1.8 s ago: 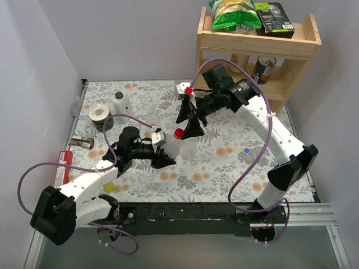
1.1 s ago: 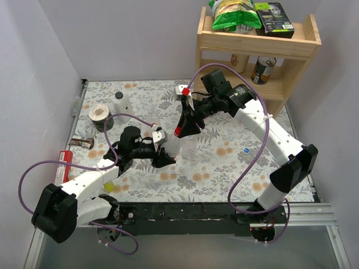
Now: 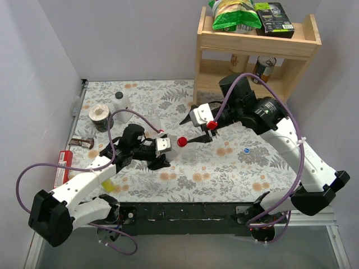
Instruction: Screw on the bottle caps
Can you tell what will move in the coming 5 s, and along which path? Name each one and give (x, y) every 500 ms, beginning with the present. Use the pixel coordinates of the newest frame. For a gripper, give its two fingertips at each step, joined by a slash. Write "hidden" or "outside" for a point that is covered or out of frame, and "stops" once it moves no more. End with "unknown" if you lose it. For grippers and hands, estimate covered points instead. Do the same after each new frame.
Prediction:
red-capped bottle with red label: (172, 151) (172, 152) (172, 152) (171, 144) (168, 136) (169, 141) (170, 141) (168, 130) (167, 119) (178, 110) (207, 110)
robot's left gripper: (170, 158)/(171, 165) (170, 159)/(170, 165) (170, 158)/(171, 165) (165, 144)/(168, 150) (161, 138)/(165, 144) (169, 149)/(172, 156) (171, 151)/(173, 157) (169, 147)/(172, 152) (160, 134)/(173, 149) (152, 134)/(167, 148) (159, 140)/(171, 155)
robot's right gripper: (185, 141)/(180, 124) (186, 148)/(181, 137) (185, 149)/(180, 139) (181, 136)/(180, 129) (180, 135)/(180, 121) (179, 137)/(177, 123) (175, 132)/(173, 125) (173, 127)/(173, 120) (171, 123)/(172, 117) (176, 85)/(178, 77) (209, 101)/(211, 95)

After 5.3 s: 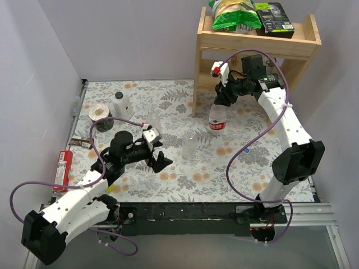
clear unlabelled bottle: (190, 145) (190, 145) (190, 145) (190, 145) (190, 145) (190, 145) (190, 145) (190, 145) (182, 125) (177, 123) (175, 124)
robot's left gripper: (163, 145)/(173, 161) (165, 148)/(174, 164) (166, 148)/(174, 165) (166, 149)/(174, 166) (166, 149)/(174, 166) (166, 149)/(173, 167) (164, 151)/(171, 169) (164, 150)/(171, 169) (160, 117)/(173, 135) (166, 129)/(176, 146) (173, 129)/(182, 145)
robot's right gripper: (215, 102)/(217, 96) (215, 107)/(217, 101) (216, 106)/(219, 101) (216, 107)/(220, 100) (215, 108)/(222, 98) (206, 111)/(212, 96) (191, 138)/(192, 123) (186, 138)/(186, 132) (181, 119)/(182, 113) (178, 110)/(178, 104) (175, 112)/(175, 106)

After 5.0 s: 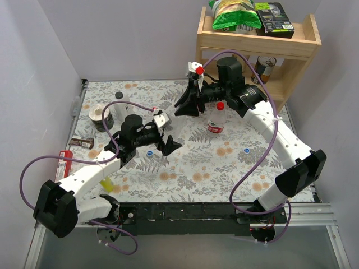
clear unlabelled bottle: (174, 124) (177, 129) (180, 137) (182, 141) (183, 140) (184, 140) (184, 140) (184, 158) (186, 161) stops
blue bottle cap: (246, 151) (246, 151) (246, 151) (246, 151) (246, 151) hidden hidden (222, 131) (207, 142) (195, 151) hidden
robot's left gripper: (173, 129)/(182, 145) (180, 135)/(183, 144) (181, 142)/(183, 152) (181, 147)/(182, 157) (180, 149)/(182, 158) (181, 149)/(183, 158) (181, 148)/(183, 157) (184, 163)/(185, 173) (190, 167)/(189, 178) (188, 166)/(188, 176) (187, 166)/(188, 176)
robot's right gripper: (175, 112)/(175, 106) (177, 117)/(177, 111) (232, 115)/(236, 104) (249, 150)/(252, 139) (248, 152)/(250, 141) (245, 155)/(247, 146) (245, 153)/(246, 148) (216, 137)/(215, 129) (194, 156)/(190, 149) (195, 156)/(191, 149) (193, 163)/(189, 156)

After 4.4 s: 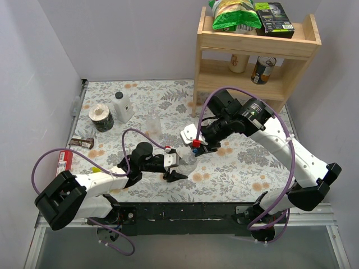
clear unlabelled bottle: (187, 163) (186, 163) (185, 162) (182, 158) (180, 154) (179, 153) (181, 158) (185, 166) (185, 165) (183, 163) (181, 161)
blue bottle cap: (195, 151) hidden hidden hidden hidden hidden hidden (192, 159) hidden hidden hidden
robot's left gripper: (188, 166)/(188, 176) (187, 165)/(188, 176) (186, 166)/(187, 176) (183, 158)/(186, 168) (178, 158)/(182, 166) (178, 156)/(183, 164) (182, 165)/(184, 175) (183, 169)/(184, 179) (183, 167)/(184, 177) (183, 165)/(184, 175) (182, 165)/(184, 174)
robot's right gripper: (194, 156)/(191, 149) (193, 163)/(189, 156) (192, 160)/(189, 153) (190, 157)/(188, 150) (184, 148)/(185, 142) (183, 154)/(185, 141) (199, 155)/(197, 139) (197, 163)/(188, 148) (198, 169)/(188, 154) (196, 163)/(187, 148) (195, 161)/(189, 147)

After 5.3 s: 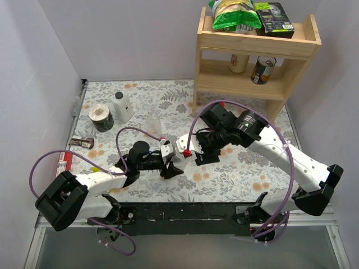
clear unlabelled bottle: (180, 159) (181, 156) (182, 154) (181, 150) (178, 143) (174, 140) (154, 125) (138, 116) stops
blue bottle cap: hidden hidden (188, 141) (187, 136) hidden hidden (175, 138) (171, 138) hidden hidden hidden
robot's left gripper: (181, 162)/(184, 171) (181, 162)/(183, 171) (183, 160)/(185, 169) (183, 157)/(186, 166) (181, 153)/(184, 160) (176, 147)/(180, 155) (155, 128)/(162, 135) (140, 125)/(149, 131) (136, 126)/(145, 131) stops
robot's right gripper: (200, 163)/(195, 149) (194, 143)/(194, 125) (186, 152)/(183, 134) (186, 152)/(184, 134) (191, 155)/(191, 137) (193, 147)/(194, 131) (190, 145)/(190, 132) (180, 148)/(179, 136) (169, 141)/(169, 130) (171, 140)/(170, 135) (177, 153)/(177, 152)

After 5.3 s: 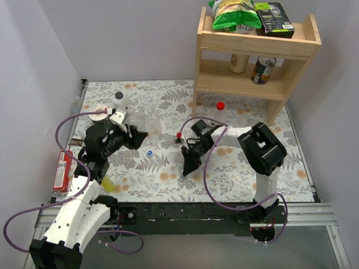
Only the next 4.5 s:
red-capped bottle with red label: (216, 119) (216, 119) (218, 114) (226, 116) (237, 120) (234, 123) (232, 129) (233, 126) stops
clear unlabelled bottle: (136, 116) (137, 115) (139, 115) (139, 115) (139, 115) (140, 118) (156, 139) (168, 153) stops
blue bottle cap: hidden (179, 171) (179, 168) (179, 168) (179, 168) (179, 168) (186, 137) (183, 139) (180, 143) (178, 143)
robot's left gripper: (138, 127)/(147, 132) (140, 128)/(148, 132) (141, 128)/(149, 132) (141, 127)/(149, 132) (141, 128)/(149, 133) (142, 129)/(150, 134) (156, 148)/(160, 156) (168, 161)/(168, 170) (170, 161)/(170, 170) (169, 158)/(170, 168)
robot's right gripper: (183, 174)/(183, 172) (179, 172)/(179, 169) (178, 157)/(178, 152) (184, 168)/(181, 159) (180, 171)/(177, 163) (179, 171)/(177, 165) (184, 145)/(183, 139) (182, 141)/(180, 135) (179, 148)/(177, 142) (178, 146)/(175, 140)

